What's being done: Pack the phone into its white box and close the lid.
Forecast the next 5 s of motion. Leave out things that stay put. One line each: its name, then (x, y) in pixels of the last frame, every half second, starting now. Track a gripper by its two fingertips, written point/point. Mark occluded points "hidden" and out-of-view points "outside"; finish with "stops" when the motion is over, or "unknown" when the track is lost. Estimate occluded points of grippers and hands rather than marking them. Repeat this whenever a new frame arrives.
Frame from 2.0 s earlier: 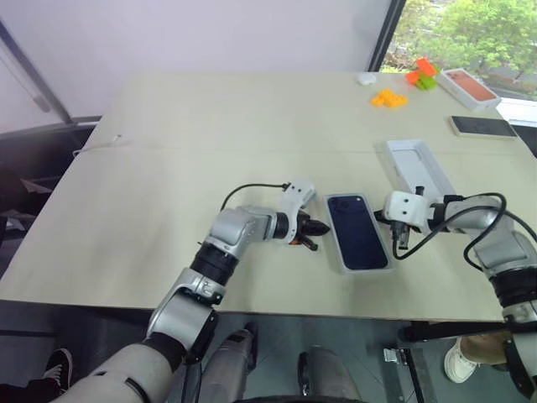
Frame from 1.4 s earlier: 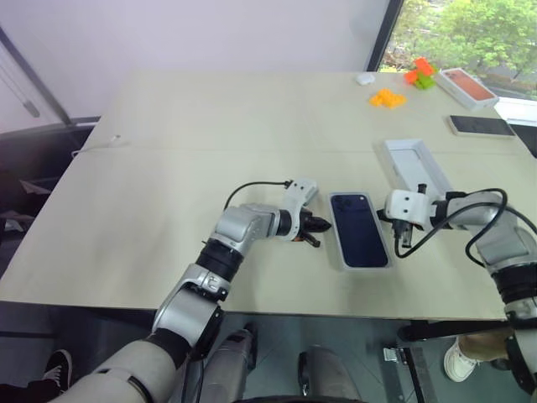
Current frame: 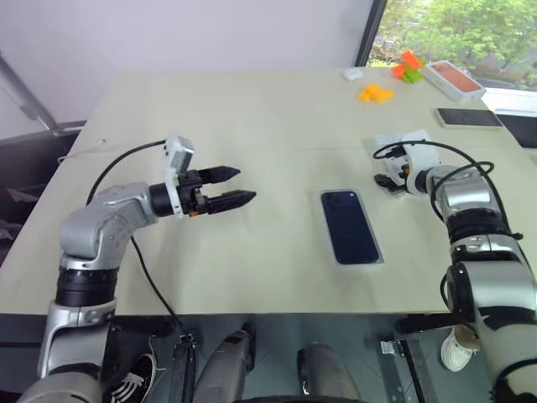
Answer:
white box lid with blue phone picture: (403, 167) (398, 166) (397, 166) (398, 165) (370, 144) (297, 149) (288, 186) (298, 208) (301, 209) (305, 212) (312, 215)
left gripper: (241, 171)/(257, 194) (237, 184)/(250, 212) (242, 186)/(256, 212) (245, 190)/(261, 216) (242, 186)/(259, 209) (233, 170)/(253, 190) (235, 175)/(256, 193) (263, 198)/(277, 209) (286, 208)/(289, 211) (293, 210)/(295, 212) (299, 210)/(300, 212)
right gripper: (379, 156)/(374, 177) (383, 153)/(382, 175) (380, 148)/(378, 170) (378, 153)/(377, 179) (366, 130)/(356, 155) (296, 152)/(294, 154) (284, 188)/(281, 190) (294, 209)/(291, 211) (296, 211)/(295, 213) (300, 214)/(298, 216) (311, 205)/(308, 208)

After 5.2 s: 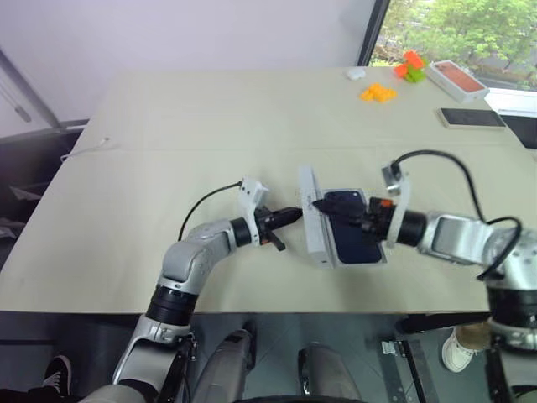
white box lid with blue phone picture: (315, 217) (325, 217) (344, 221) (352, 224) (352, 224) (353, 225) (353, 225) (354, 224) (357, 224) (360, 224) (364, 225)
left gripper: (301, 210)/(303, 212) (312, 214)/(313, 217) (332, 221)/(333, 223) (335, 214)/(337, 216) (319, 205)/(321, 206) (313, 209)/(314, 211) (318, 217)/(319, 219) (323, 226)/(324, 228) stops
right gripper: (316, 201)/(312, 203) (365, 193)/(356, 210) (387, 186)/(381, 216) (384, 183)/(377, 213) (365, 185)/(360, 204) (358, 199)/(358, 201) (370, 199)/(369, 201) (385, 198)/(384, 199) (384, 204)/(383, 206) (384, 211)/(383, 213) (386, 213)/(385, 215)

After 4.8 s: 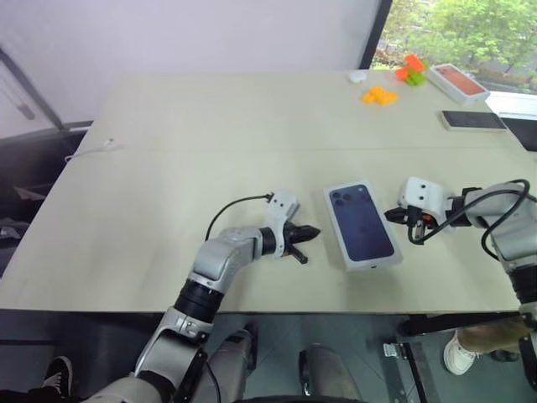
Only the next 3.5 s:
left gripper: (320, 230)/(321, 232) (330, 225)/(331, 227) (341, 220)/(342, 222) (334, 224)/(335, 226) (347, 186)/(349, 187) (343, 208)/(344, 210) (271, 207)/(281, 218) (199, 207)/(217, 227)
right gripper: (385, 213)/(384, 215) (388, 214)/(387, 215) (390, 214)/(390, 216) (388, 217)/(388, 218) (375, 193)/(374, 196) (368, 211)/(367, 212) (374, 195)/(368, 211) (381, 179)/(370, 210)

